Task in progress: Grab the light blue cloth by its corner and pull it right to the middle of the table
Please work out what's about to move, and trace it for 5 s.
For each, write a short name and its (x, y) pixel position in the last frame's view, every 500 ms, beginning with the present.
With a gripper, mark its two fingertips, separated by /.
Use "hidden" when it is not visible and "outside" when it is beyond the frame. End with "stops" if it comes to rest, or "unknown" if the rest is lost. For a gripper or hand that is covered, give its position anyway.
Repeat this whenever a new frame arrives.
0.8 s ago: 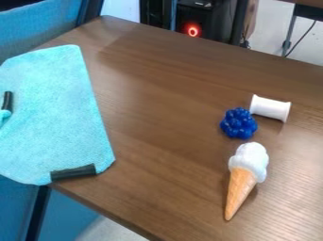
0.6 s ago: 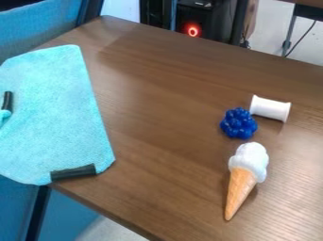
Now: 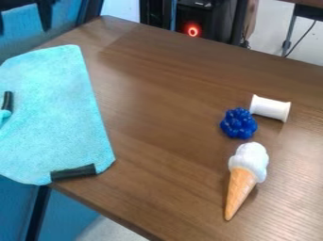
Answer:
light blue cloth: (45, 116) (45, 116) (45, 116) (45, 116) (45, 116) (46, 116) (46, 116) (46, 116) (46, 117) (41, 118) (39, 117)
black robot gripper: (1, 35)/(46, 31) (7, 101)/(49, 100) (4, 106)/(30, 107) (1, 112)/(11, 113) (0, 113)/(9, 115) (0, 106)/(18, 108) (0, 103)/(20, 105) (0, 110)/(15, 111) (0, 113)/(12, 114) (0, 114)/(4, 115) (0, 96)/(1, 96)

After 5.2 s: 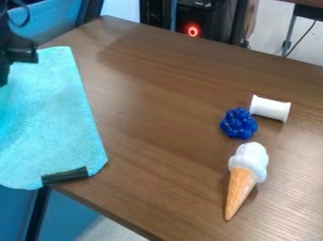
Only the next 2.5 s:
light blue cloth: (38, 117) (48, 116) (71, 102) (102, 90) (119, 99) (122, 109)
black robot gripper: (0, 86)/(2, 87) (43, 65)/(51, 66) (114, 58)/(122, 59) (181, 56)/(189, 57) (203, 57)/(212, 57) (207, 62)/(221, 62)

